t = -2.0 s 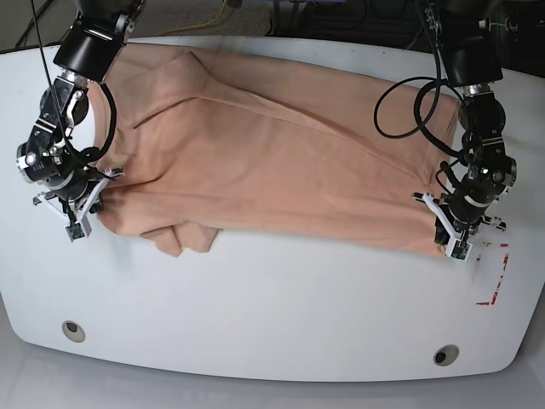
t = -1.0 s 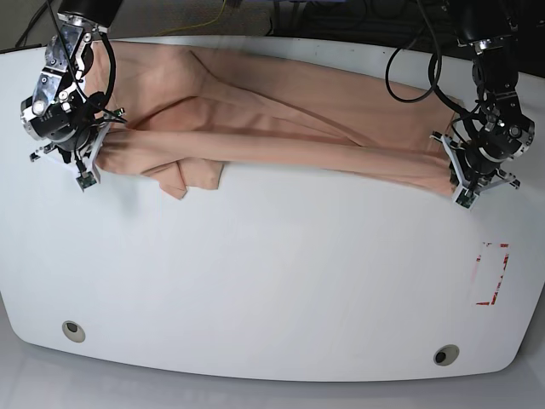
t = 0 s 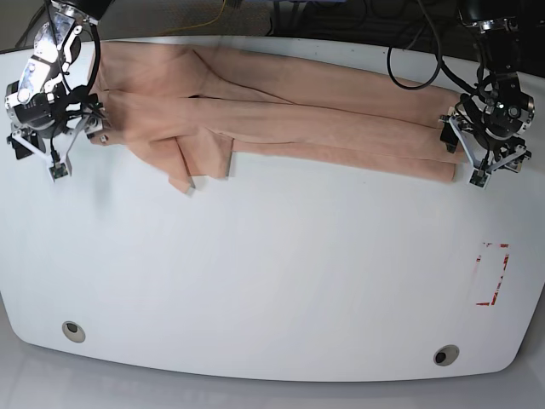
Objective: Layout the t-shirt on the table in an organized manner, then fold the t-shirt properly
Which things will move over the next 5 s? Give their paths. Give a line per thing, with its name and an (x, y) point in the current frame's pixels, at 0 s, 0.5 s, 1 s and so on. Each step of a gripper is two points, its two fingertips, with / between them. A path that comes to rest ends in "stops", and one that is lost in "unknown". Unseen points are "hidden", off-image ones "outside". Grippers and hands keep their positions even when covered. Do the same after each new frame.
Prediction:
robot's left gripper: (488, 173)/(452, 159) (491, 201)/(453, 187) (492, 208)/(454, 193) (492, 208)/(454, 193) (492, 208)/(454, 193) (492, 208)/(454, 193) (492, 208)/(454, 194) (490, 208)/(453, 193) (482, 207)/(445, 191) (481, 207)/(444, 191) (475, 207)/(438, 190)
robot's right gripper: (91, 141)/(49, 154) (147, 173)/(107, 181) (171, 175)/(134, 183) (200, 166)/(164, 181) (184, 174)/(182, 175) (198, 180)/(198, 180) (200, 134)/(199, 135) (196, 93)/(195, 93) (183, 104)/(174, 115) (205, 131)/(178, 155) (216, 142)/(184, 176)

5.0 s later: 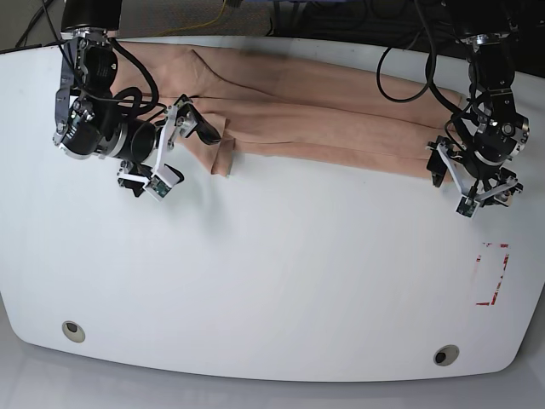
robot's right gripper: (216, 142)/(184, 176) (207, 140)/(171, 171) (224, 108)/(189, 141) (223, 119)/(188, 152) (220, 122)/(185, 154) (222, 111)/(189, 145) (220, 119)/(187, 151) (209, 134)/(199, 143) (204, 137)/(203, 138) (197, 131)/(197, 131) (193, 104)/(193, 105)

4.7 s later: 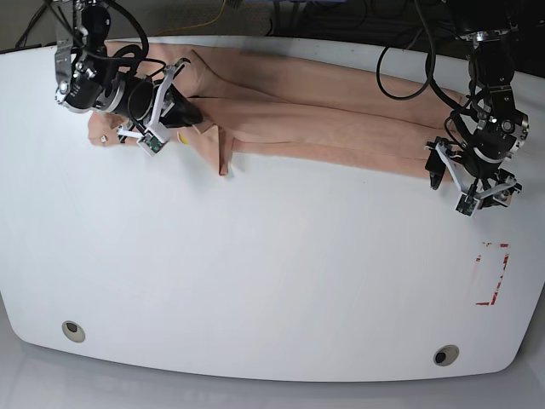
peach t-shirt: (263, 109) (264, 108) (266, 107) (265, 107) (265, 106) (265, 106) (265, 106) (265, 106) (267, 125) (268, 143) (267, 144)
robot's left gripper: (474, 210)/(436, 193) (473, 210)/(436, 193) (473, 210)/(436, 193) (473, 210)/(435, 193) (472, 203)/(436, 186) (418, 194)/(397, 179) (397, 157)/(396, 156) (394, 128)/(393, 127) (397, 134)/(396, 133) (401, 153)/(400, 153) (443, 186)/(416, 169)
robot's right gripper: (200, 121)/(200, 122) (194, 84)/(193, 85) (187, 56)/(186, 57) (187, 65)/(186, 68) (179, 75)/(155, 99) (169, 112)/(161, 116) (179, 111)/(179, 112) (173, 97)/(173, 97) (167, 123)/(167, 123) (164, 137)/(164, 137) (164, 137)/(164, 137)

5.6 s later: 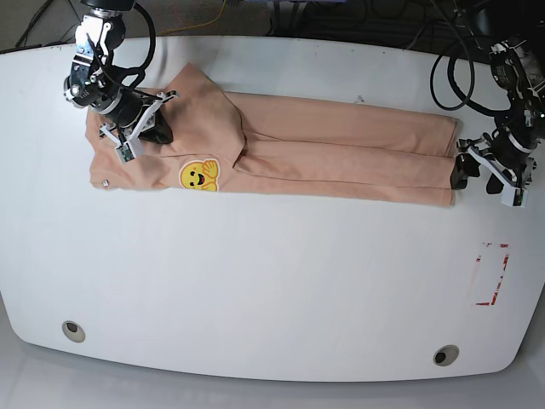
peach t-shirt: (266, 144) (266, 144) (266, 144) (266, 144) (265, 144) (264, 144) (263, 146) (255, 148) (231, 145) (217, 144) (214, 142)
robot's left gripper: (487, 194)/(457, 191) (470, 177)/(442, 174) (453, 175)/(426, 170) (451, 170)/(426, 166) (435, 166)/(418, 162) (429, 166)/(415, 162) (423, 168)/(421, 167) (392, 181)/(390, 179) (333, 182)/(331, 180) (283, 172)/(281, 170) (270, 166)/(268, 165)

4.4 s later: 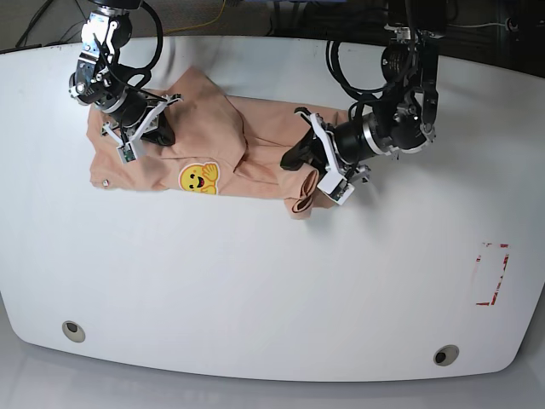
peach t-shirt: (218, 144) (215, 143) (211, 141) (211, 141) (211, 141) (211, 141) (209, 137) stops
robot's left gripper: (288, 173)/(286, 171) (271, 168)/(269, 166) (253, 157)/(246, 151) (238, 171)/(215, 146) (294, 198)/(270, 171) (299, 181)/(297, 179) (300, 166)/(299, 164) (307, 159)/(306, 157) (314, 155)/(312, 154) (317, 154)/(316, 152) (317, 152)/(316, 150)
robot's right gripper: (169, 139)/(169, 139) (169, 139)/(169, 139) (169, 139)/(169, 139) (169, 139)/(169, 139) (168, 139)/(168, 139) (168, 140)/(168, 140) (158, 145)/(158, 146) (126, 163)/(101, 165) (84, 151)/(54, 141) (82, 135)/(61, 122) (96, 143)/(76, 130)

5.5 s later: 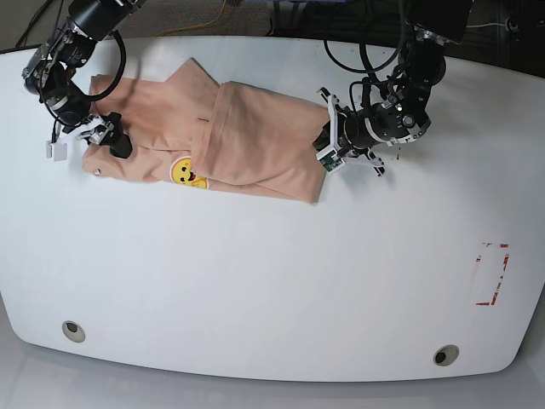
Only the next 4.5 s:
peach t-shirt: (206, 135) (207, 132) (209, 125) (209, 128) (226, 133) (244, 137) (253, 141) (259, 144) (265, 146) (268, 146)
robot's right gripper: (125, 152)/(106, 142) (124, 140)/(116, 136) (123, 127)/(121, 126) (124, 142)/(120, 142) (154, 156)/(151, 156) (205, 154)/(201, 155) (243, 164)/(240, 166) (255, 172)/(252, 174) (276, 175)/(273, 177) (292, 168)/(283, 173)

